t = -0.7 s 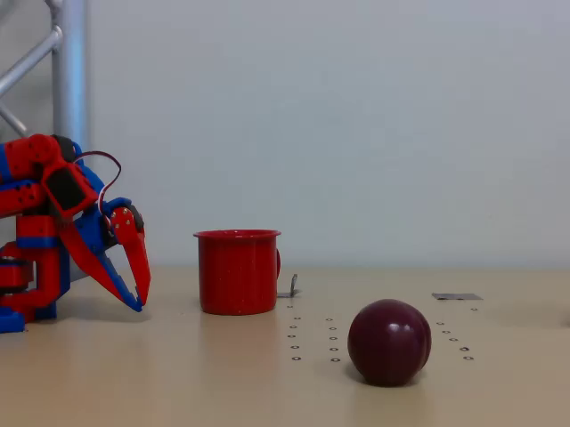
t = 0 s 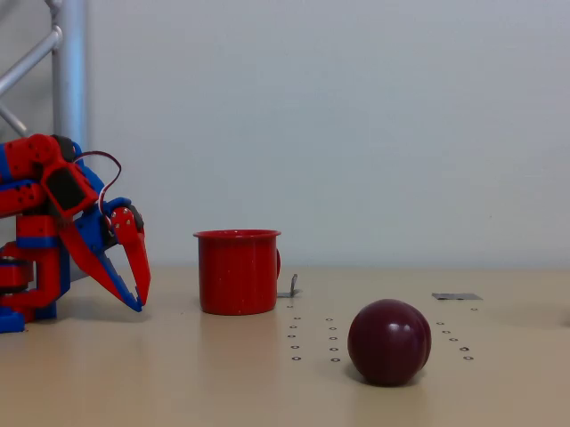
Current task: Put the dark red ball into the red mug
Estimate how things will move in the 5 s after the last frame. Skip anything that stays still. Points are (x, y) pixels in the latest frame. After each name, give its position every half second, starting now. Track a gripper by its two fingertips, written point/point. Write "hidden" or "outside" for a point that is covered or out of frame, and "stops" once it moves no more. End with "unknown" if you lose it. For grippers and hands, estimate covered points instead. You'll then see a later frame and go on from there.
gripper: (140, 315)/(140, 315) (164, 282)/(164, 282) (193, 266)/(193, 266) (256, 270)/(258, 269) (311, 304)/(350, 284) (359, 322)/(390, 303) (356, 325)/(386, 306) (353, 319)/(391, 299) (376, 339)/(419, 311) (390, 357)/(430, 327) (387, 375)/(425, 345)

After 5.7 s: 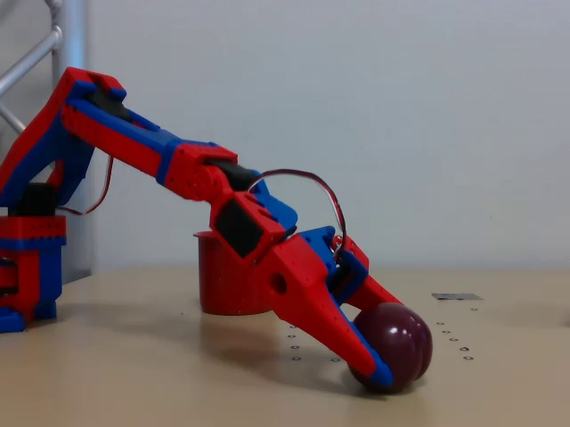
dark red ball: (390, 348) (353, 232) (283, 181) (222, 186) (221, 211) hidden hidden hidden hidden hidden hidden
gripper: (391, 379)/(428, 348) (345, 268)/(388, 246) (282, 170)/(322, 151) (202, 212)/(249, 198) (207, 236)/(252, 219) (233, 237)/(282, 208) (243, 204)/(244, 204) (220, 209)/(220, 209) (155, 263)/(155, 263) (143, 297)/(143, 297) (142, 313)/(142, 313)

